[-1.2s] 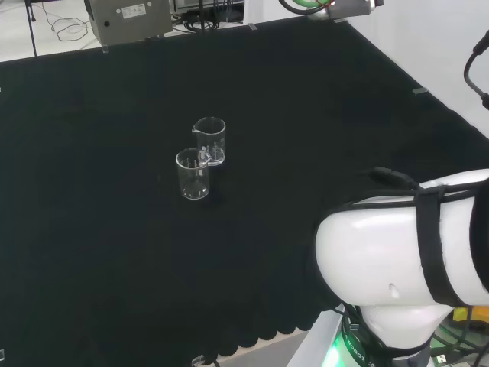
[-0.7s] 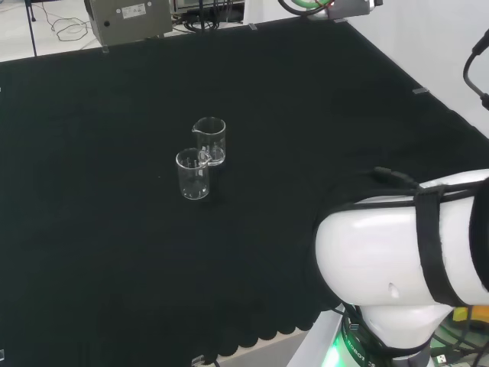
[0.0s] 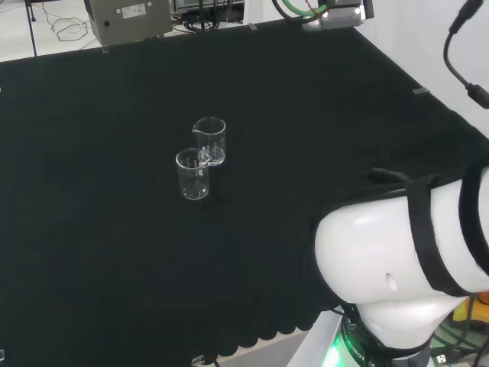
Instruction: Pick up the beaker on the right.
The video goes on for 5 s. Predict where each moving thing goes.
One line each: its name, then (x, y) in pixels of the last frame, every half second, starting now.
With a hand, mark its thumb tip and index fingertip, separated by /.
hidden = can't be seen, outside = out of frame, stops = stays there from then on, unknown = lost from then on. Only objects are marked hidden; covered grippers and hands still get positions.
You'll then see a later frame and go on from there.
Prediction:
black and white robot hand: outside outside (251, 30)/(265, 8) (251, 63)/(264, 41) (251, 89)/(261, 57) (228, 124)/(225, 89) (228, 130)/(221, 96) (227, 140)/(218, 107) (222, 146)/(213, 113) (216, 147)/(206, 112) (212, 148)/(202, 114)

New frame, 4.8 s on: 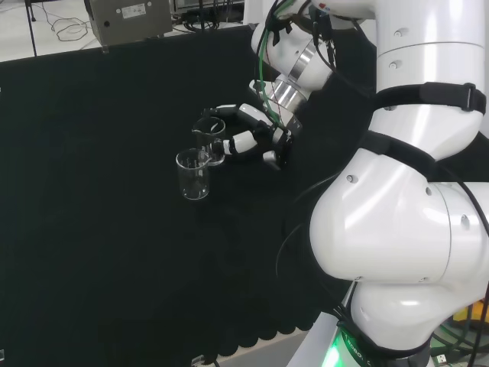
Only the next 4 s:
clear glass beaker: (210, 141) (209, 141) (209, 141) (209, 141) (209, 140) (209, 139) (216, 130) (226, 120) (232, 113)
black and white robot hand: (213, 148)/(203, 113) (209, 148)/(199, 115) (207, 148)/(199, 115) (204, 149)/(199, 114) (202, 147)/(199, 115) (202, 146)/(199, 115) (209, 138)/(208, 107) (219, 128)/(218, 97) (225, 122)/(224, 91)

